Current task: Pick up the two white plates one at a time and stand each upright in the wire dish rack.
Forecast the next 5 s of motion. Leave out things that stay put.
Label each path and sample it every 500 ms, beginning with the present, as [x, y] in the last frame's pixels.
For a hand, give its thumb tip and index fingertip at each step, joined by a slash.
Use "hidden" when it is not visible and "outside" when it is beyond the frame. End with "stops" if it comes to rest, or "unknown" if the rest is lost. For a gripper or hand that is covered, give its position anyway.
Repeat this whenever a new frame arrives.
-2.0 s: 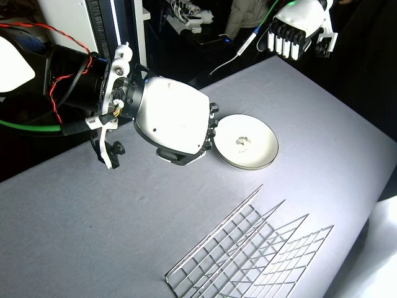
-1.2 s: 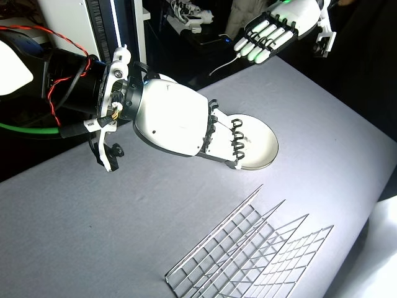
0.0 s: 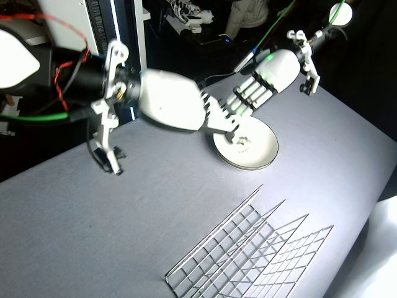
white plate: [246, 141] [246, 141] [246, 141] [246, 141] [245, 141] [238, 143] [231, 146] stops
left robot hand: [183, 102]/[233, 125] [184, 107]/[241, 118] [184, 115]/[248, 112] [183, 121]/[253, 113] [180, 129]/[255, 111] [176, 139]/[250, 117] [177, 148]/[243, 129] [198, 155]/[246, 137] [211, 158]/[248, 140] [216, 156]/[246, 140] [218, 153]/[243, 139]
right robot hand: [241, 73]/[226, 106] [244, 89]/[233, 120] [247, 94]/[238, 127] [252, 96]/[245, 129] [252, 98]/[245, 130] [243, 102]/[235, 134] [233, 107]/[223, 138] [233, 107]/[223, 138] [233, 107]/[223, 138] [235, 105]/[226, 137] [239, 103]/[232, 134]

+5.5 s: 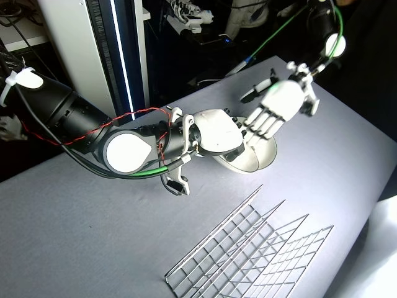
white plate: [231, 145] [236, 140] [246, 133] [260, 126] [274, 119] [279, 126] [290, 154] [291, 191] [279, 216] [264, 237] [252, 251]
left robot hand: [221, 150]/[239, 138] [227, 140]/[246, 131] [237, 131]/[257, 121] [252, 121]/[272, 111] [267, 111]/[288, 101] [273, 115]/[295, 107] [284, 139]/[312, 134] [289, 174]/[319, 173] [276, 201]/[305, 202] [258, 225]/[286, 228] [244, 238]/[275, 245]
right robot hand: [242, 100]/[237, 132] [264, 83]/[272, 118] [275, 73]/[289, 110] [277, 67]/[288, 107] [279, 61]/[287, 104] [274, 63]/[281, 104] [261, 70]/[270, 108] [258, 74]/[265, 112] [253, 81]/[259, 119] [248, 89]/[253, 126] [245, 94]/[251, 131]

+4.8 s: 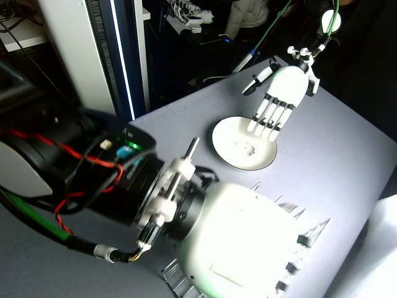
white plate: [254, 250] [249, 252] [244, 255] stops
white plate: [244, 143] [244, 143] [244, 143] [244, 143] [244, 143] [246, 141] [248, 138] stops
left robot hand: [247, 239]/[274, 243] [240, 236]/[276, 247] [232, 233]/[277, 251] [246, 181]/[320, 201] [265, 117]/[374, 138] [240, 127]/[332, 132] [216, 138]/[290, 125] [204, 145]/[264, 123] [210, 148]/[263, 127] [217, 151]/[262, 131] [225, 150]/[261, 132]

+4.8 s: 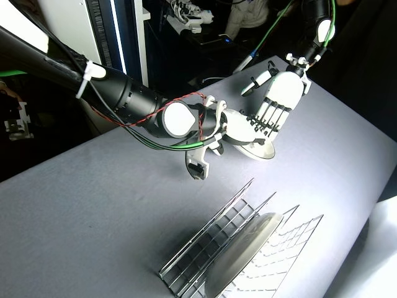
white plate: [249, 137] [249, 133] [249, 129] [252, 123] [255, 117] [263, 113] [270, 125] [264, 153] [251, 186] [244, 196] [238, 200]
left robot hand: [221, 153]/[262, 133] [231, 145]/[261, 129] [241, 137]/[260, 124] [244, 123]/[264, 111] [247, 110]/[268, 99] [256, 101]/[278, 92] [263, 109]/[287, 104] [257, 136]/[281, 133] [244, 167]/[268, 168] [236, 178]/[260, 180] [229, 184]/[253, 186]
right robot hand: [243, 94]/[251, 130] [242, 94]/[251, 130] [242, 94]/[251, 130] [255, 87]/[265, 126] [268, 80]/[278, 122] [273, 78]/[283, 120] [271, 80]/[282, 120] [269, 82]/[280, 120] [268, 83]/[279, 120] stops

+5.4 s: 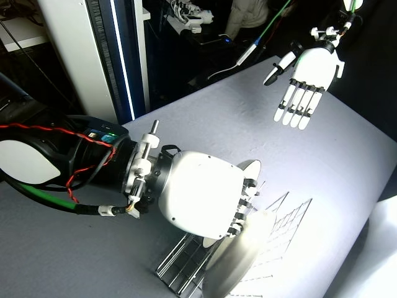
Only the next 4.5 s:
white plate: [239, 256] [246, 250] [254, 244] [260, 240] stops
white plate: [233, 204] [236, 198] [240, 192] [243, 187] [242, 189] [241, 193] [244, 196] stops
wire dish rack: [234, 243] [242, 240] [249, 237] [256, 235] stops
left robot hand: [223, 189]/[247, 191] [224, 182]/[259, 182] [226, 174]/[271, 174] [226, 168]/[280, 167] [223, 168]/[277, 166] [219, 167]/[276, 164] [224, 155]/[286, 152] [221, 147]/[276, 133] [217, 139]/[266, 115] [214, 132]/[257, 101]
right robot hand: [265, 84]/[276, 120] [265, 84]/[276, 120] [264, 84]/[275, 120] [264, 84]/[275, 120] [264, 84]/[275, 120] [263, 83]/[273, 120] [262, 83]/[272, 119] [259, 79]/[268, 113] [256, 76]/[264, 108] [254, 73]/[261, 103]

